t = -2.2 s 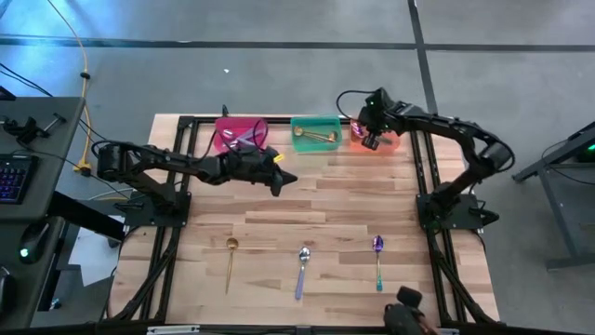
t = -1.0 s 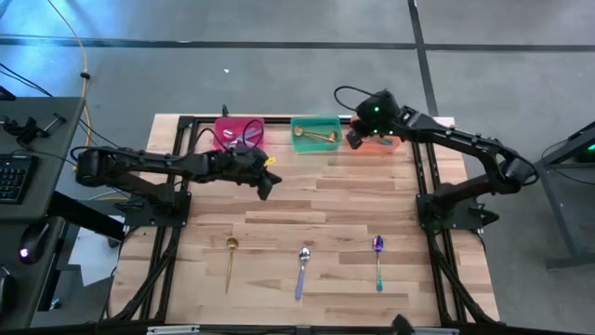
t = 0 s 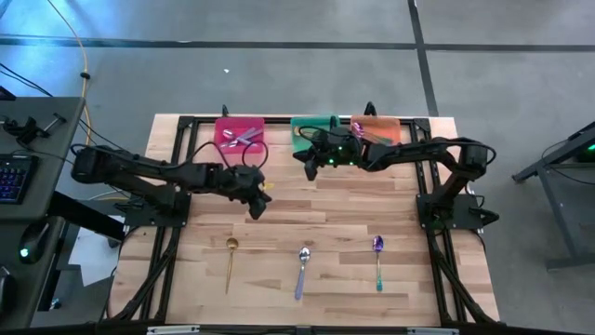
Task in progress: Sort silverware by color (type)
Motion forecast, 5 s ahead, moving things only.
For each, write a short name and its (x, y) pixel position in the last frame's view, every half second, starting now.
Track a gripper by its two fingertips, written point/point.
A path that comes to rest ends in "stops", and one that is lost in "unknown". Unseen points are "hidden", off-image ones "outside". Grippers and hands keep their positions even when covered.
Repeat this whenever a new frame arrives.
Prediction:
gold spoon: (231, 264) (231, 264) (231, 264) (231, 264) (231, 264) (231, 264) (232, 255) (249, 214) (265, 174) (272, 143) (279, 136)
robot's left gripper: (271, 199)/(271, 199) (259, 201)/(259, 201) (237, 217)/(237, 217) (224, 232)/(226, 232) (227, 253)/(233, 254) (229, 260)/(235, 261) (232, 251)/(232, 251) (248, 213)/(249, 213) (269, 171)/(269, 171) (272, 137)/(272, 137) (284, 134)/(284, 134)
robot's right gripper: (293, 155)/(293, 155) (288, 167)/(288, 167) (292, 167)/(292, 167) (307, 174)/(307, 174) (307, 177)/(307, 177) (308, 181)/(308, 181) (307, 178)/(307, 178) (302, 172)/(302, 172) (286, 166)/(286, 165) (278, 161)/(279, 157) (278, 154)/(279, 152)

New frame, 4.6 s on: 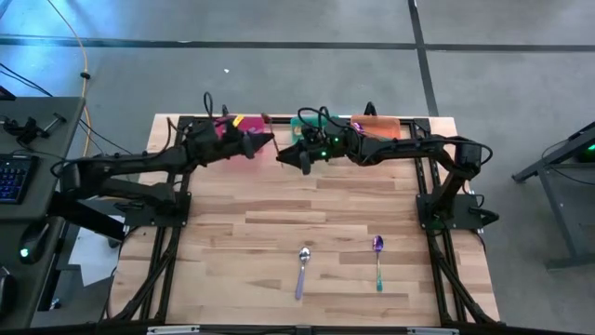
gold spoon: (272, 138) (281, 135) (287, 127) (310, 119) (314, 130) stops
robot's left gripper: (273, 135)/(273, 135) (284, 135)/(284, 135) (283, 136)/(283, 136) (277, 144)/(279, 145) (279, 149)/(280, 150) (279, 150)/(280, 151) (276, 150)/(277, 151) (262, 155)/(262, 155) (252, 169)/(252, 169) stops
robot's right gripper: (277, 159)/(278, 154) (279, 154)/(280, 154) (288, 141)/(288, 141) (316, 127)/(316, 127) (321, 136)/(321, 136) (322, 138)/(322, 138) (316, 129)/(319, 127) (302, 139)/(302, 139) (317, 197)/(317, 197) (365, 246)/(369, 246) (368, 257)/(376, 258)

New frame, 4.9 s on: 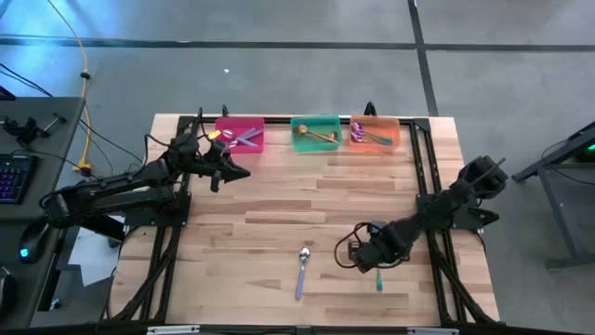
iridescent purple and teal spoon: (378, 262) (378, 262) (376, 261) (373, 261) (352, 213) (360, 149) (370, 123) (374, 128) (373, 134) (373, 137) hidden
robot's left gripper: (250, 174)/(250, 174) (248, 171)/(248, 171) (248, 170)/(248, 170) (247, 170)/(247, 170) (248, 162)/(248, 162) stops
robot's right gripper: (367, 256)/(376, 257) (371, 257)/(376, 258) (373, 257)/(383, 258) (373, 257)/(373, 257) (349, 216)/(349, 216) (361, 143)/(361, 143) (366, 123)/(366, 123) (373, 127)/(373, 127) (371, 129)/(373, 126) (364, 120)/(365, 119) (329, 136)/(329, 136)

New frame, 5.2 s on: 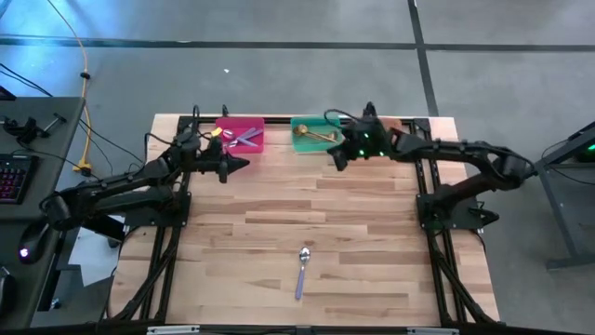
robot's left gripper: (249, 162)/(249, 162) (252, 168)/(252, 168) (280, 187)/(280, 187) (292, 215)/(292, 215) (295, 224)/(298, 225) (295, 225)/(299, 226) (296, 226)/(299, 227) (299, 234)/(303, 235) (304, 238)/(304, 238) (305, 244)/(307, 244) (298, 242)/(305, 244)
robot's right gripper: (326, 150)/(326, 150) (344, 160)/(344, 160) stops

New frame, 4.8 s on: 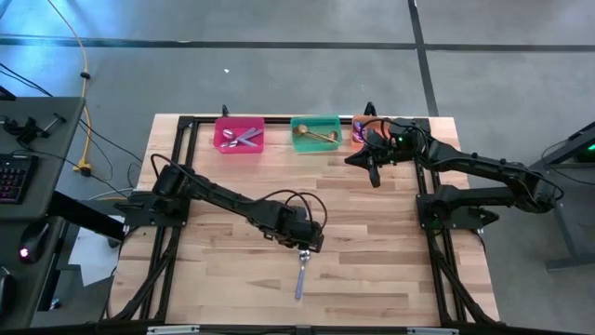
robot's left gripper: (298, 242)/(305, 244) (304, 255)/(312, 257) (295, 276)/(303, 277) (301, 275)/(308, 276) (297, 275)/(303, 277) (298, 272)/(299, 273) (299, 272)/(299, 272) (300, 269)/(300, 269) (304, 263)/(307, 264) (299, 265)/(306, 266) (300, 254)/(306, 256)

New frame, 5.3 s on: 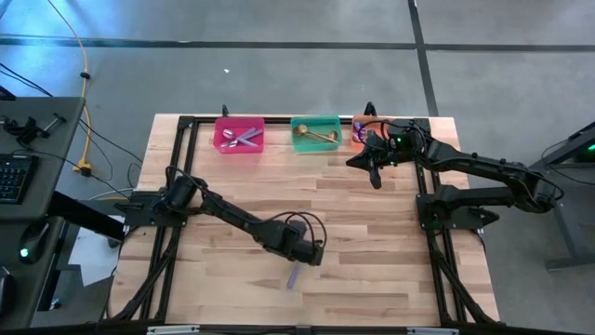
silver spoon: (299, 263) (298, 261) (288, 230) (251, 155) (247, 147) (243, 139) stops
robot's left gripper: (299, 252)/(305, 254) (298, 252)/(299, 252) (290, 225)/(290, 225) (257, 155)/(258, 155) (239, 116)/(239, 116) (241, 125)/(241, 125) (244, 131)/(244, 132) (249, 122)/(250, 124) (257, 124)/(257, 124) (254, 133)/(254, 133) (247, 134)/(247, 134)
robot's right gripper: (346, 164)/(346, 164) (346, 164)/(346, 164) (346, 162)/(346, 162) (346, 154)/(346, 154) (351, 137)/(351, 137) (355, 128)/(355, 128) (355, 128)/(355, 128) (355, 128)/(355, 128) (352, 129)/(352, 129) (343, 138)/(343, 138) (373, 144)/(373, 144)

